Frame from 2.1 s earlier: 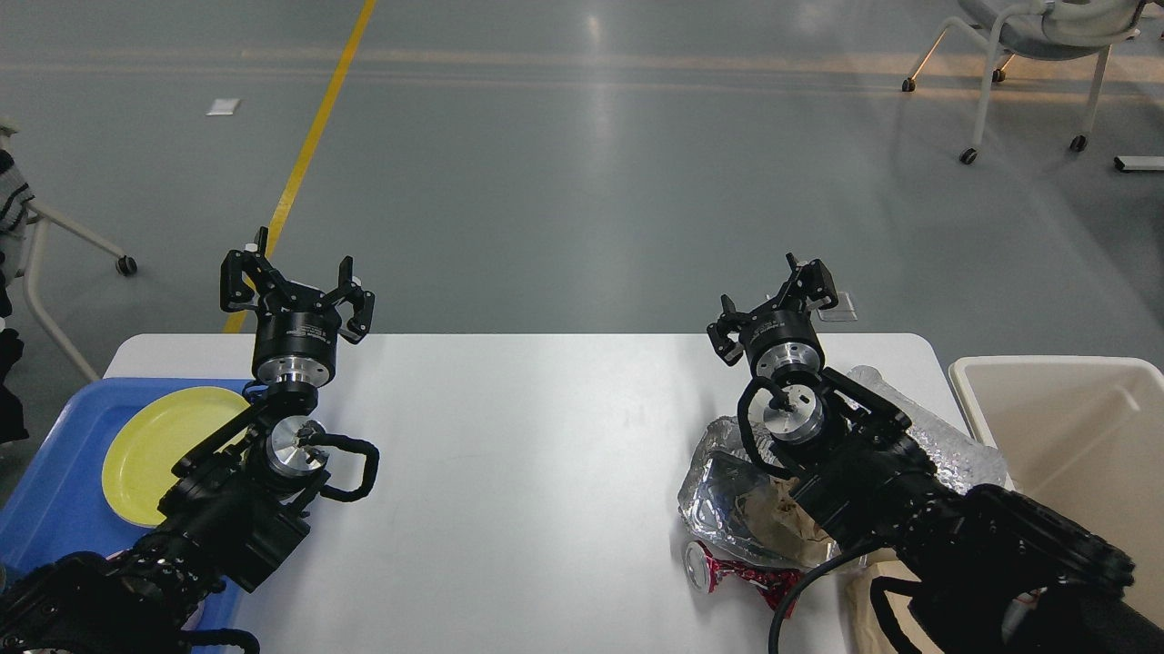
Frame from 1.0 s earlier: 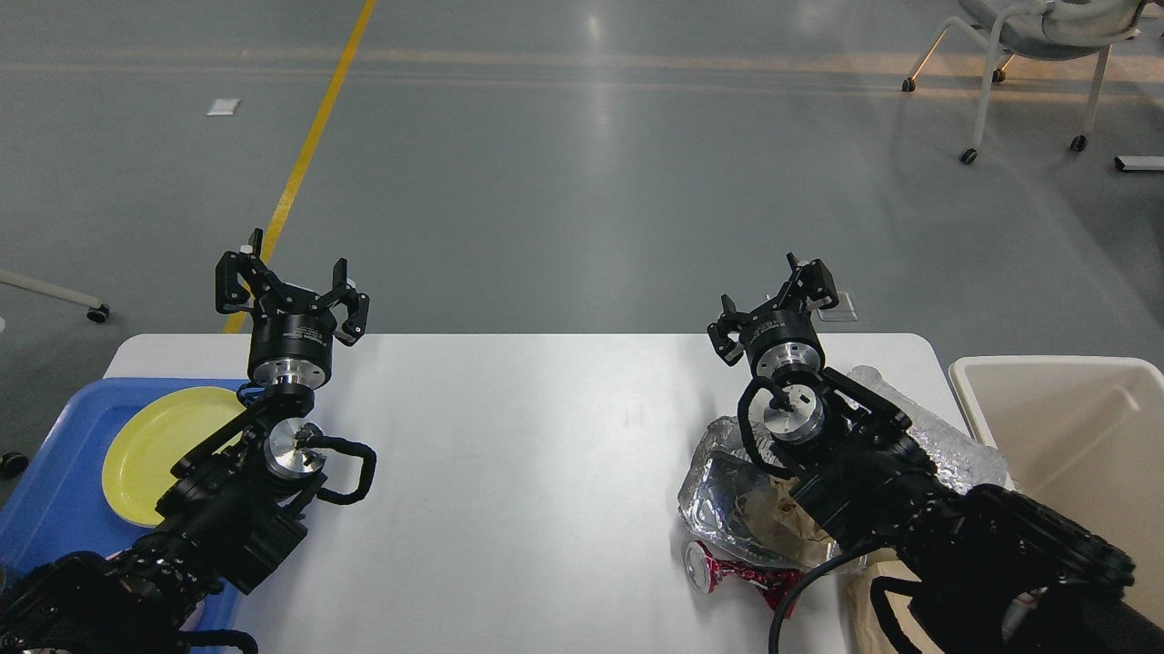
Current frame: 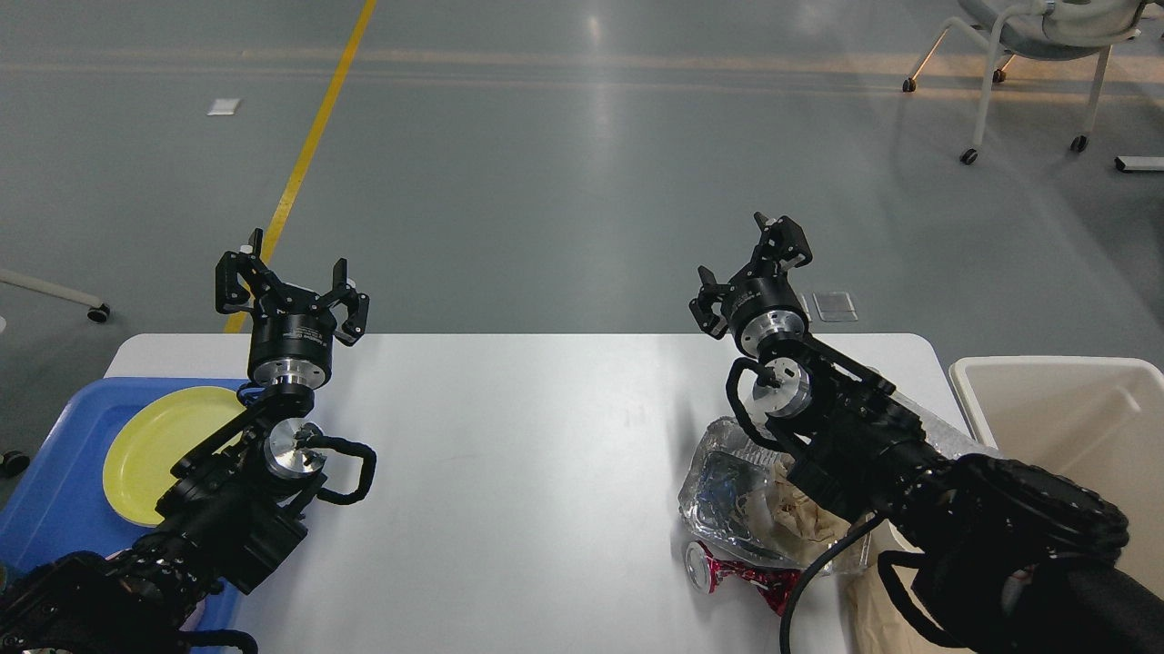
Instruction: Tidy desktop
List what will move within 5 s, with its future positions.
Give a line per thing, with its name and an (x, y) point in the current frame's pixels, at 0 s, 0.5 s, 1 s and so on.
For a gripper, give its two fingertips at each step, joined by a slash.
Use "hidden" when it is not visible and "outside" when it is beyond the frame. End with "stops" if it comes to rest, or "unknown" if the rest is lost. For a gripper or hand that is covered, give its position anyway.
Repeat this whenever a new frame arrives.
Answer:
robot's right gripper: (753, 206)/(703, 256) (794, 172)/(741, 223) (812, 188)/(758, 238) (801, 180)/(747, 231) (759, 185)/(713, 241) (731, 124)/(738, 197) (724, 56)/(785, 108) (674, 99)/(769, 129) (649, 189)/(767, 194) (660, 288)/(775, 287) (723, 354)/(819, 349)

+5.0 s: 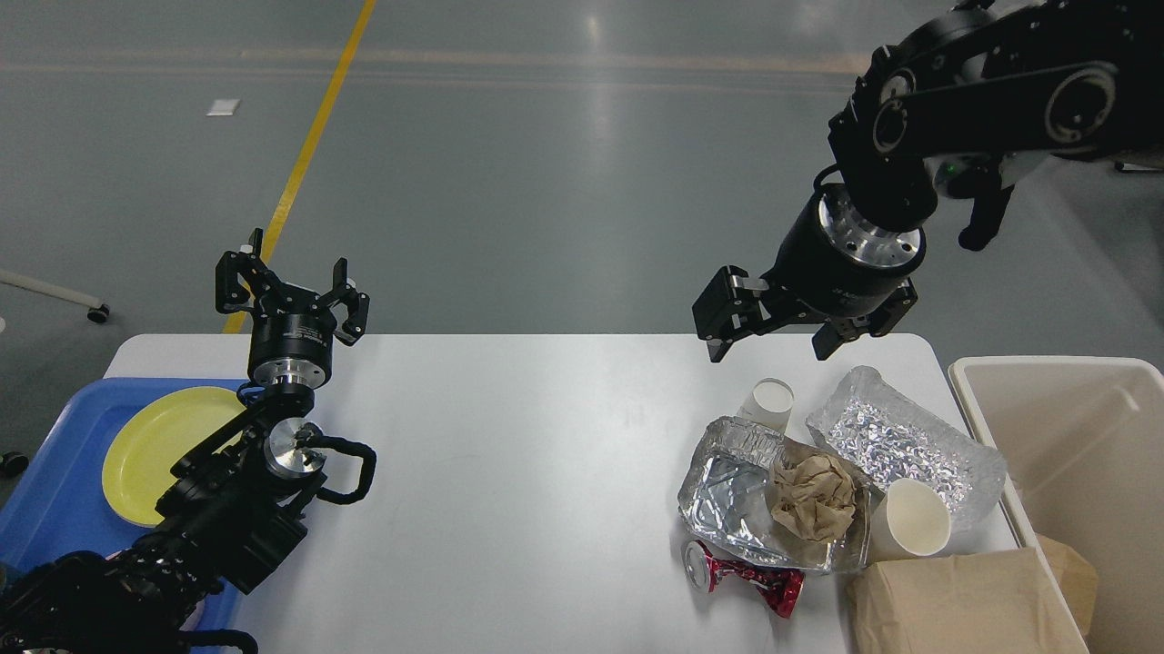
large white paper cup: (908, 521) (908, 521) (908, 521) (908, 521) (908, 521) (910, 520) (920, 480) (913, 358) (828, 212) (942, 276) (1095, 387)
robot's right gripper: (720, 353)/(817, 348) (795, 360)/(883, 364) (858, 391)/(941, 397) (844, 462)/(930, 469) (847, 502)/(911, 510) (887, 527)/(887, 527) (905, 490)/(905, 490) (900, 334)/(900, 334) (790, 180)/(790, 180) (960, 263)/(960, 263) (1082, 366)/(1082, 366)

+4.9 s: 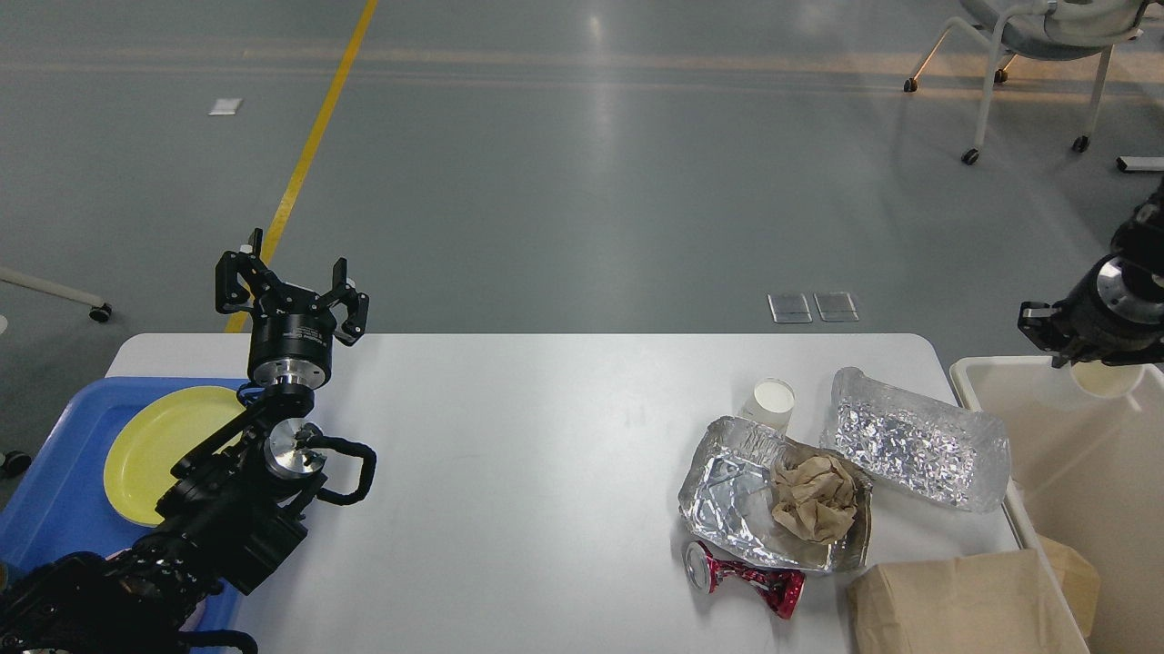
large white paper cup: (1089, 378) (1140, 454) hidden hidden hidden hidden hidden hidden hidden hidden hidden
robot's right gripper: (1062, 359)/(1062, 359) (1130, 385)/outside (1053, 366)/(1154, 378) (850, 286)/(943, 298) (696, 128)/(811, 138) (792, 244)/(892, 254) (875, 354)/(959, 375) (955, 438)/(1042, 451) (983, 469)/(1067, 486) (987, 498)/(1013, 504) (988, 496)/(988, 496)

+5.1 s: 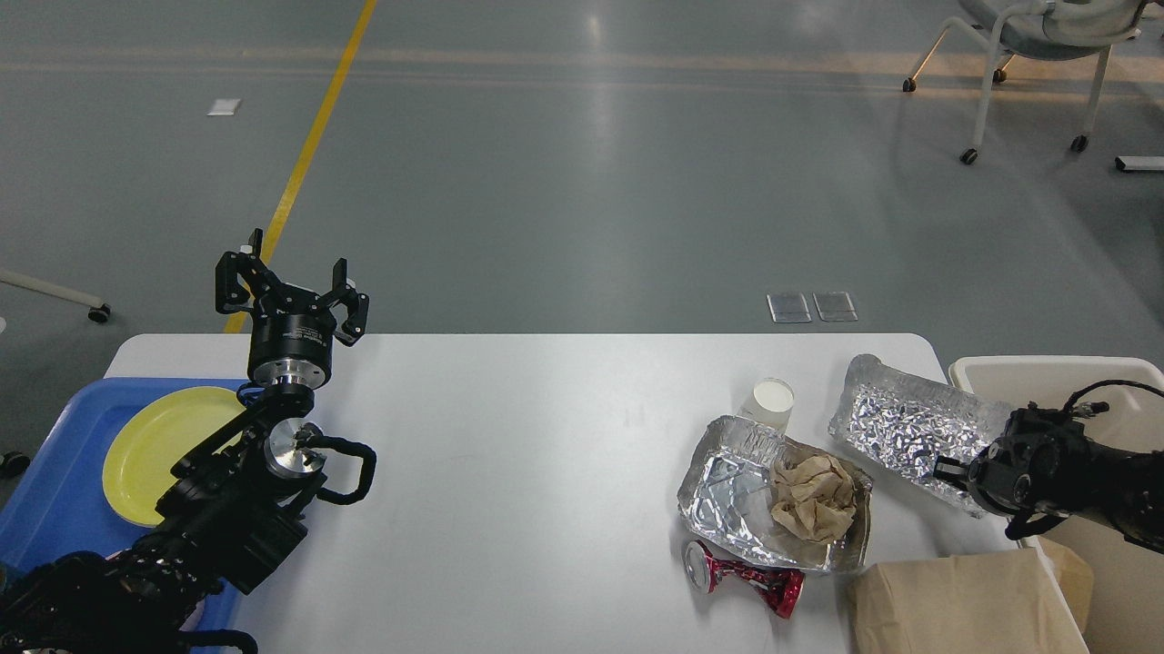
crinkled silver foil sheet: (922, 432) (897, 376) (859, 267) (722, 171) (812, 196) (1000, 355) (1044, 470) (1067, 532) (1058, 531) (1044, 532) (1044, 532)
robot's right gripper: (981, 489)/(981, 489) (976, 419)/(976, 419) (929, 301)/(929, 301) (789, 203)/(789, 203) (909, 260)/(909, 260) (1126, 398)/(1126, 398) outside (1129, 404)/outside (929, 329)/(1023, 346) (729, 235)/(834, 249) (765, 283)/(859, 290)

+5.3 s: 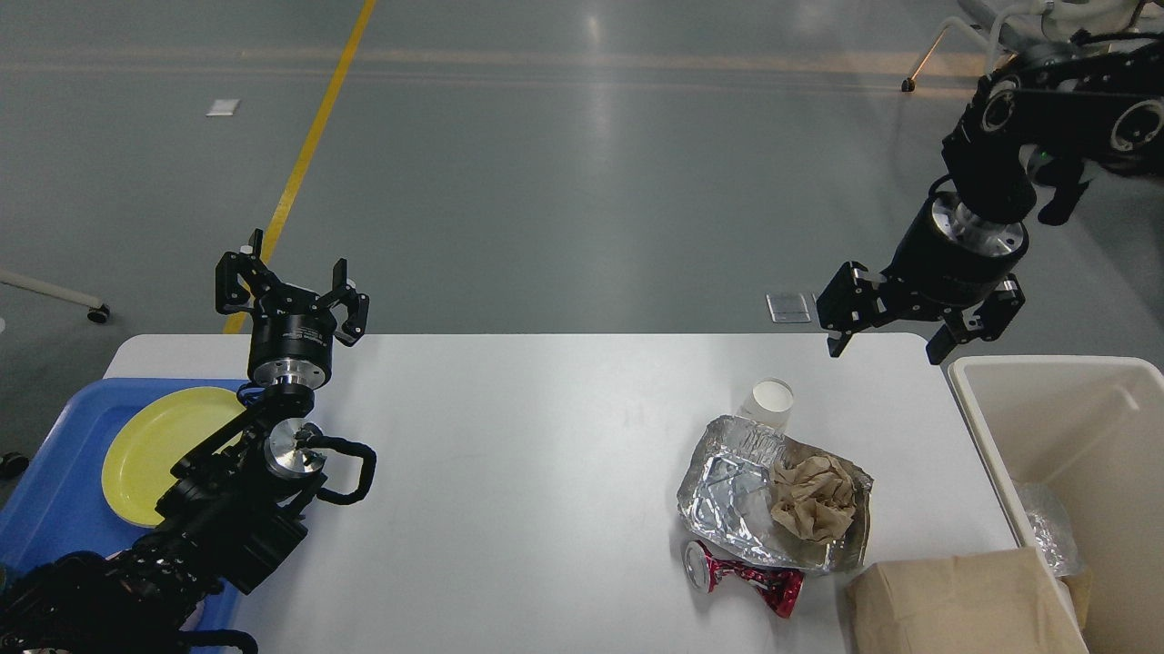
flat brown paper bag: (964, 609) (964, 609) (964, 609) (964, 609) (964, 609) (964, 609) (967, 604) (963, 546) (935, 277) (874, 205) (926, 272)
robot's right gripper: (833, 341)/(925, 344) (915, 432)/(1010, 452) (946, 547)/(1040, 602) (898, 529)/(972, 597) (907, 512)/(978, 576) (909, 558)/(928, 575) (946, 571)/(946, 571) (968, 529)/(968, 529) (978, 232)/(978, 232) (810, 36)/(810, 36) (979, 266)/(979, 266)

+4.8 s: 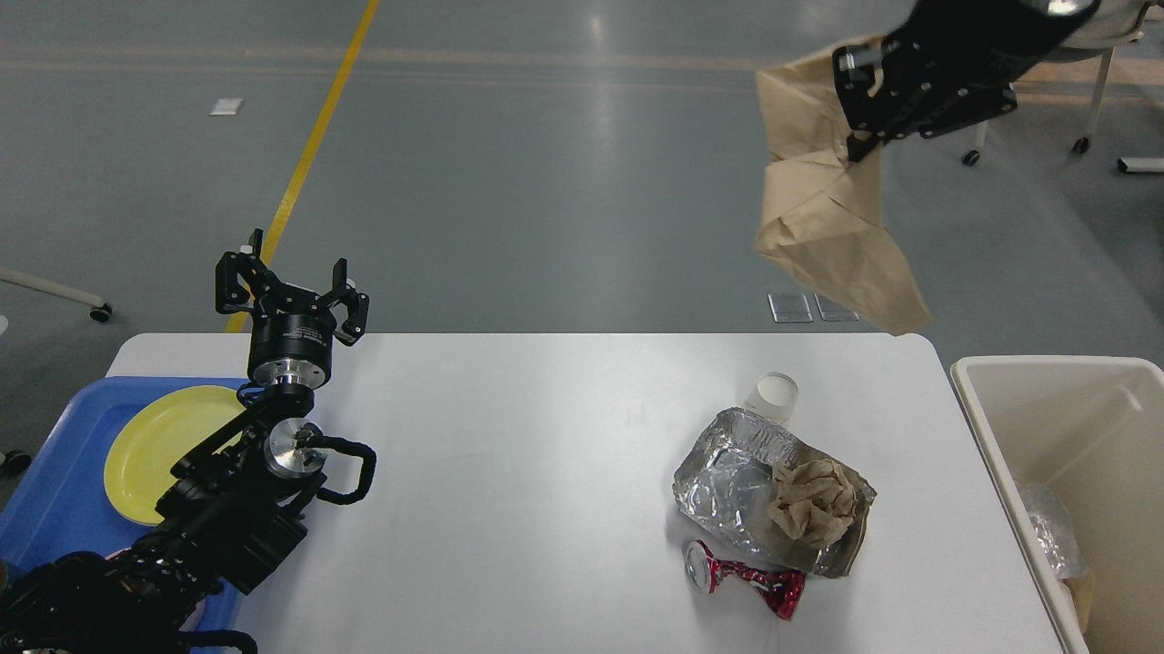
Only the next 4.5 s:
flat brown paper bag: (835, 193) (1016, 346) (1101, 467) (1057, 550) stops
robot's right gripper: (859, 149)/(859, 149) (1102, 353)/(1102, 353) (1106, 396)/outside (989, 329)/(1091, 338) (730, 191)/(834, 209) (697, 249)/(798, 255) (726, 314)/(806, 329) (746, 339)/(818, 357) (761, 371)/(833, 384) (740, 378)/(809, 394)

